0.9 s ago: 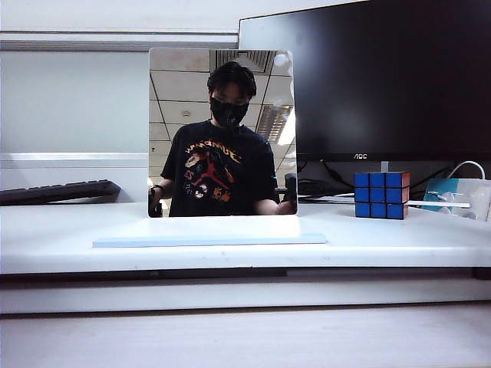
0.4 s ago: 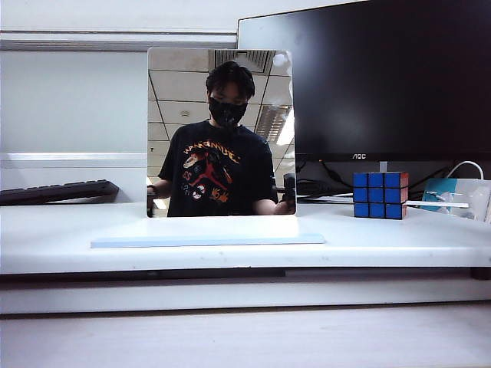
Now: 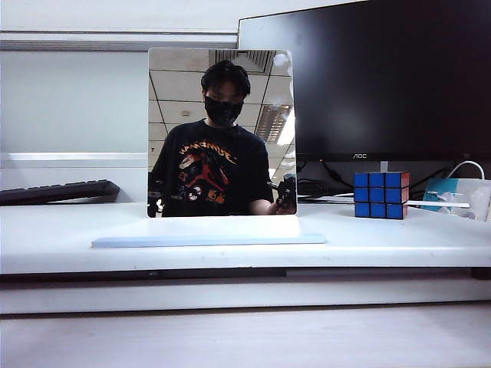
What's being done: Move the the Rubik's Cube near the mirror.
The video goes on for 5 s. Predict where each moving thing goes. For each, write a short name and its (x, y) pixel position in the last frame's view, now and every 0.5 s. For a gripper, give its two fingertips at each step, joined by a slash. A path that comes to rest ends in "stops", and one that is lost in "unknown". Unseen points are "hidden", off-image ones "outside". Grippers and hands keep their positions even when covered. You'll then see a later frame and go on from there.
Rubik's Cube: (381, 195) (381, 195) (381, 195) (381, 195) (385, 195) (387, 191) (392, 114) (293, 113) (217, 161) (222, 186) (214, 199)
robot's left gripper: outside (0, 126)/(0, 126) stops
robot's right gripper: outside outside (347, 114)/(419, 131) (342, 157)/(407, 163) (362, 184)/(425, 193) (368, 197)/(408, 202) (368, 125)/(410, 130) (259, 121)/(305, 128) (177, 170)/(223, 183) (199, 195)/(246, 200) (180, 191)/(253, 203)

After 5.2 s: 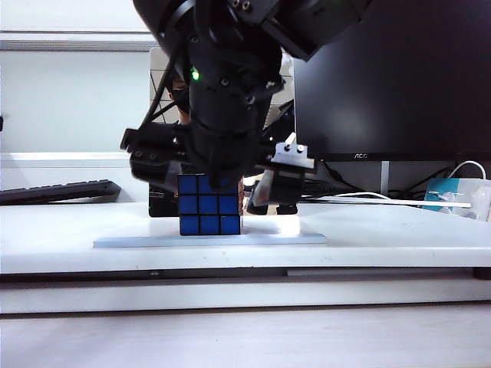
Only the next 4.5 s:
robot's left gripper: (1, 126)/(1, 126) outside outside stops
robot's right gripper: (179, 189)/(250, 201) (227, 16)/(253, 24) outside outside (481, 22)/(482, 22) outside outside outside stops

